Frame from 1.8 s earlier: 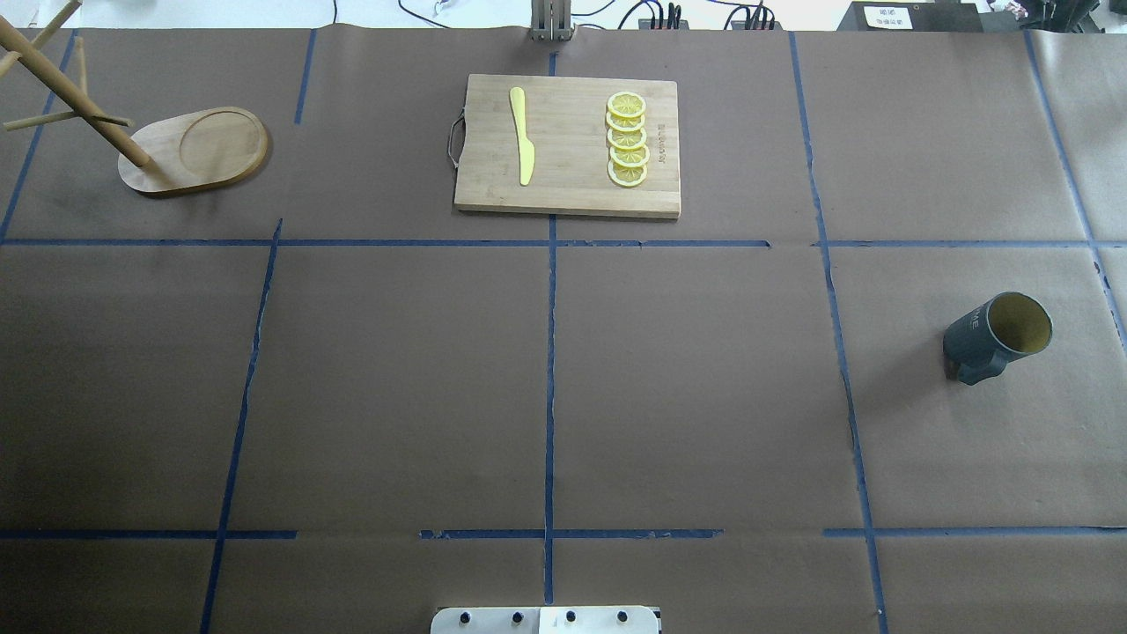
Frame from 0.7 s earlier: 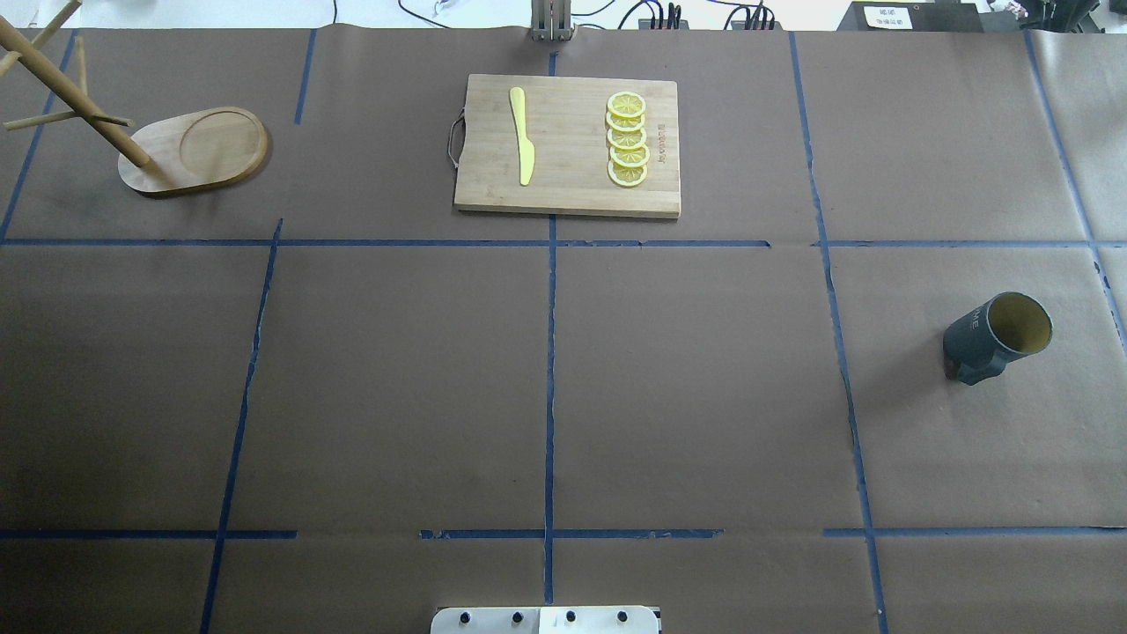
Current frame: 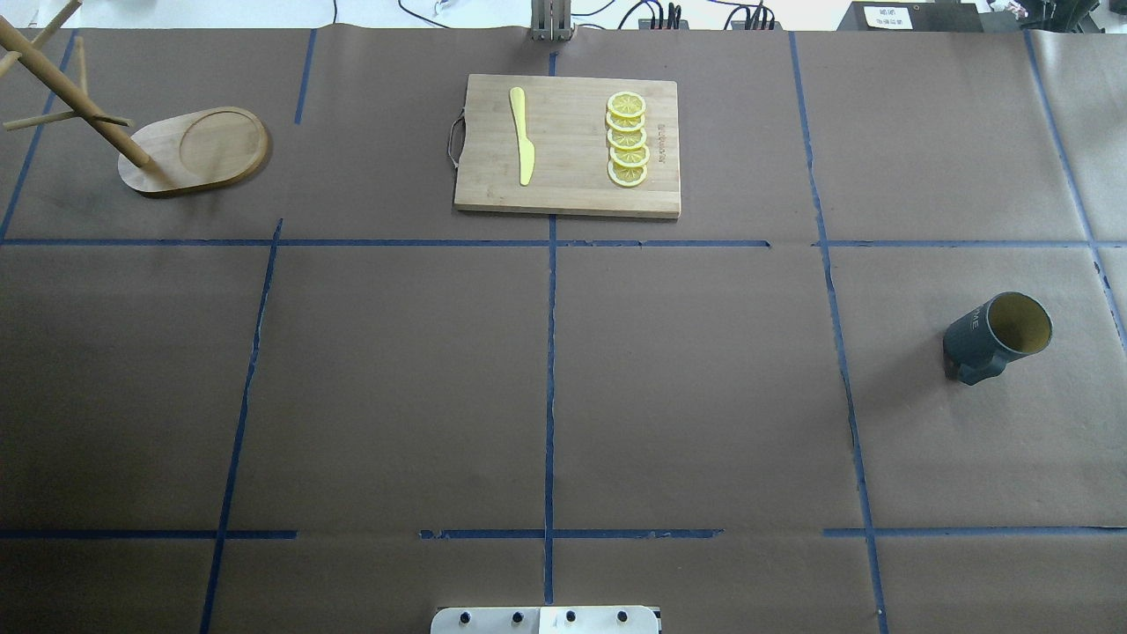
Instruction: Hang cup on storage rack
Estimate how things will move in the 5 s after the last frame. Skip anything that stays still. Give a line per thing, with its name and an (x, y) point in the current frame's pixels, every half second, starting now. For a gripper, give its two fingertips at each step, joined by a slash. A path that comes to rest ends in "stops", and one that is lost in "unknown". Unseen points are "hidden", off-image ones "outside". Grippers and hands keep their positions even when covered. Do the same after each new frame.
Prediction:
dark teal mug: (997, 336) (997, 336) (997, 336) (997, 336) (997, 336) (997, 336) (994, 317) (972, 260) (777, 260) (661, 284) (568, 313)
robot's right gripper: outside outside (1051, 277)/(1121, 282) (1030, 310)/(1097, 313) (1020, 323)/(1086, 326) (1014, 321)/(1061, 323) (1030, 314)/(1034, 314) (1021, 262)/(1025, 262) (824, 247)/(827, 248) (633, 295)/(637, 296) (590, 320)/(592, 321)

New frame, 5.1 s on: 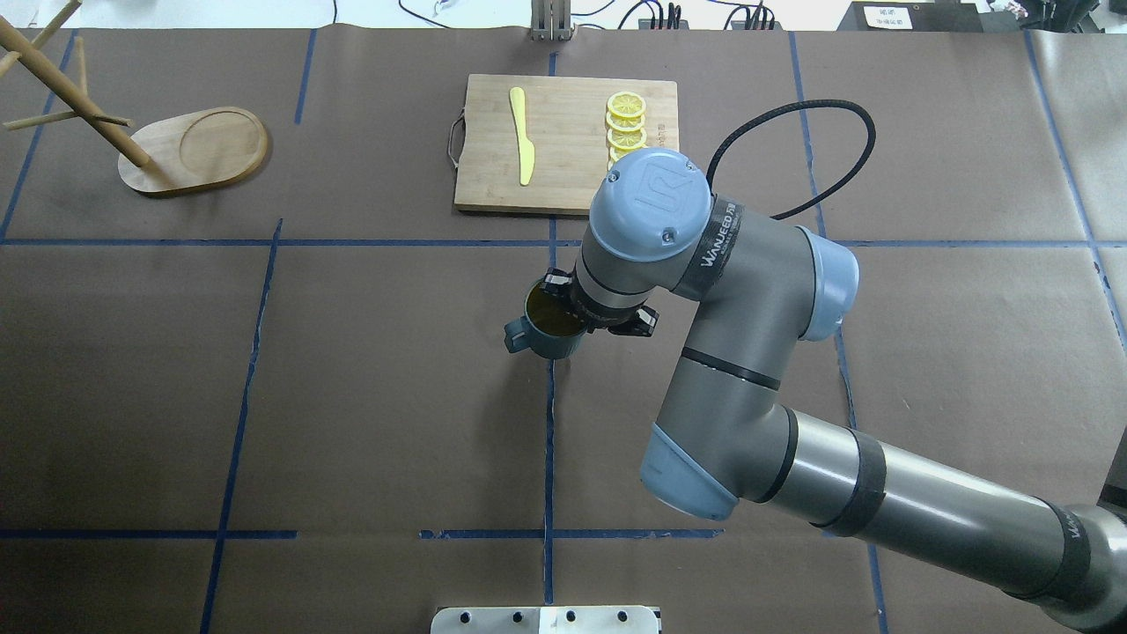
dark teal mug: (551, 319) (544, 338) (541, 347) stops
robot's left gripper: outside outside outside outside outside outside/(36, 279) (202, 256)/(251, 298) (340, 301)/(375, 355) (411, 320)/(443, 376) (453, 347)/(484, 405) (477, 355)/(507, 410)
robot's right gripper: (588, 324)/(591, 325) (579, 344)/(582, 345) (570, 345)/(582, 351) (541, 311)/(604, 339) (595, 240)/(663, 272) (740, 185)/(812, 205) (886, 187)/(958, 190) (975, 182)/(1044, 180) (1003, 180)/(1071, 178) stops

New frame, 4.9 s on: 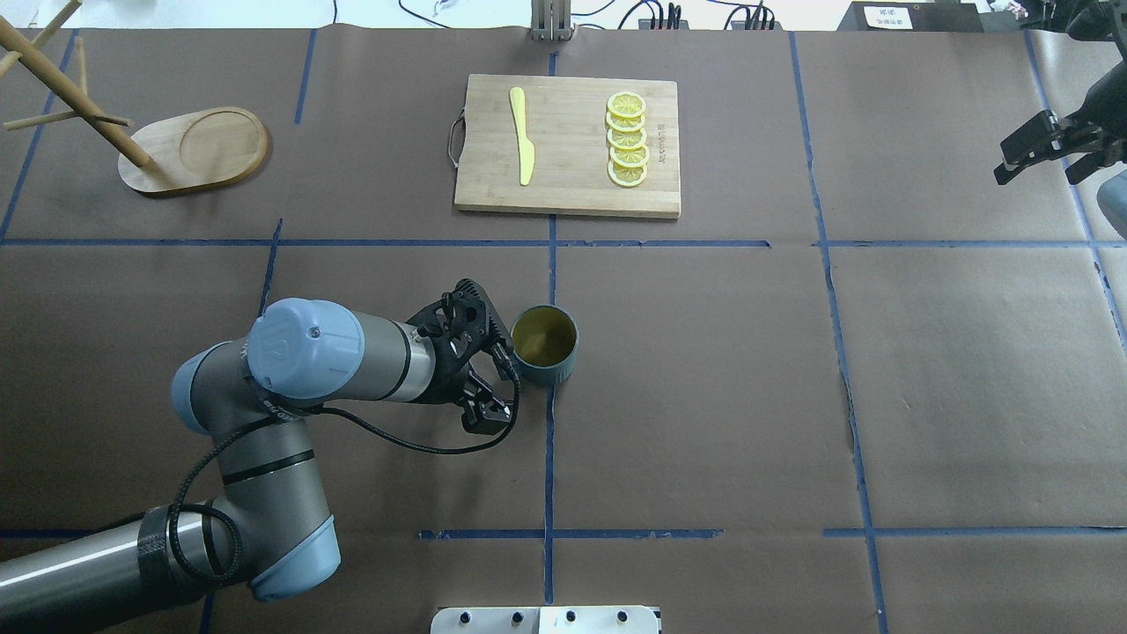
dark teal mug: (541, 347) (541, 347) (541, 347) (541, 347) (543, 344) (516, 281) (489, 218) (411, 107) (359, 35) (287, 6) (205, 2)
robot's left gripper: (476, 355)/(505, 410) (486, 355)/(514, 408) (493, 364)/(516, 407) (498, 367)/(514, 399) (504, 370)/(512, 386) (497, 344)/(505, 357) (467, 269)/(479, 275) (391, 150)/(404, 149) (340, 67)/(349, 55) (282, 18)/outside outside
robot's right gripper: (1001, 179)/(1069, 178) (1002, 179)/(1069, 178) (1001, 177)/(1068, 176) (999, 174)/(1066, 174) (996, 171)/(1064, 173) (993, 169)/(1060, 172) (996, 164)/(1064, 167) (1012, 151)/(1080, 154) (1016, 147)/(1084, 150) (1015, 143)/(1084, 146) (1014, 138)/(1083, 140)

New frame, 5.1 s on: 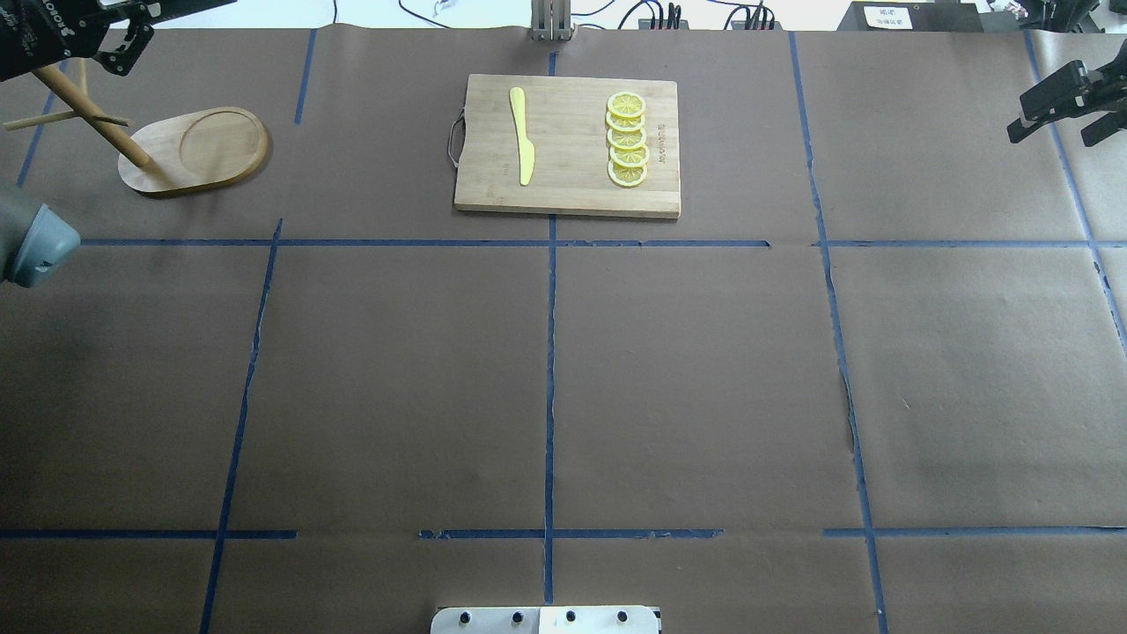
dark teal mug: (190, 2) (112, 2) (81, 0) hidden (85, 0) (82, 4) (90, 15) (100, 27) (90, 31) (81, 34) (72, 37)
robot's left gripper: outside outside outside outside outside outside (79, 12)/outside (93, 30)/(77, 13) (85, 42)/(69, 26) (69, 58)/(53, 43) (70, 62)/(52, 44)

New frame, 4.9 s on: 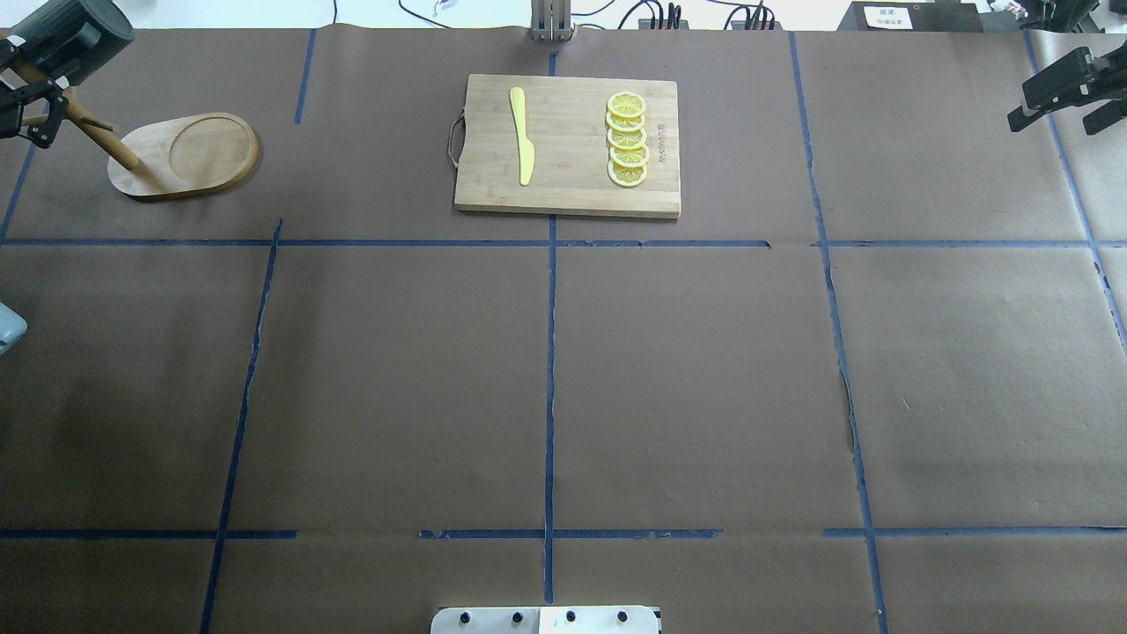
robot's left gripper: (70, 62)/(52, 44) (83, 82)/(51, 50) (79, 111)/(13, 42) (13, 136)/outside outside outside outside outside outside outside outside
robot's right gripper: (1014, 125)/(1084, 127) (1015, 126)/(1085, 128) (1015, 126)/(1085, 129) (1019, 125)/(1089, 128) (1023, 133)/(1093, 136) (1031, 145)/(1101, 149) (1060, 142)/outside (1112, 156)/outside outside outside outside

